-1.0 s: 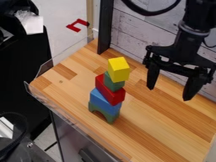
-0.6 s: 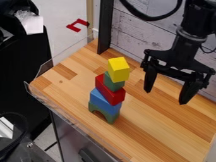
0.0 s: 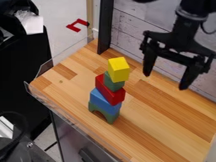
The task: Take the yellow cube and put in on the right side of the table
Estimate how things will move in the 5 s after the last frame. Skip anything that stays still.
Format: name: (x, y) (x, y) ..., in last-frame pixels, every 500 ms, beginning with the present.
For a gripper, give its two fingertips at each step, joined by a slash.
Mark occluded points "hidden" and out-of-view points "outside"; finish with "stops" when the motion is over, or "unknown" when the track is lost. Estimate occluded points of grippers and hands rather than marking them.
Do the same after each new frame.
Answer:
yellow cube: (119, 70) (119, 70) (119, 70) (119, 70) (119, 70) (119, 70) (119, 70) (119, 70) (130, 67) (143, 64) (167, 77)
black robot gripper: (146, 76)/(182, 90) (125, 60)/(161, 74) (102, 55)/(137, 68) (94, 53)/(127, 65) (92, 54)/(121, 68) (92, 56)/(117, 72) (95, 62)/(118, 77) (100, 67)/(121, 80) (113, 67)/(134, 79) (127, 65)/(151, 77) (151, 81)/(175, 93)

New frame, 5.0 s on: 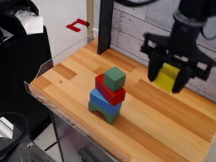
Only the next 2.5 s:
yellow cube: (167, 77) (168, 106) (162, 122) (160, 123) (157, 124) (155, 124)
black robot gripper: (151, 81)/(175, 93) (155, 111)/(177, 119) (150, 126)/(171, 133) (148, 118)/(173, 126) (146, 110)/(175, 120) (144, 103)/(176, 114)

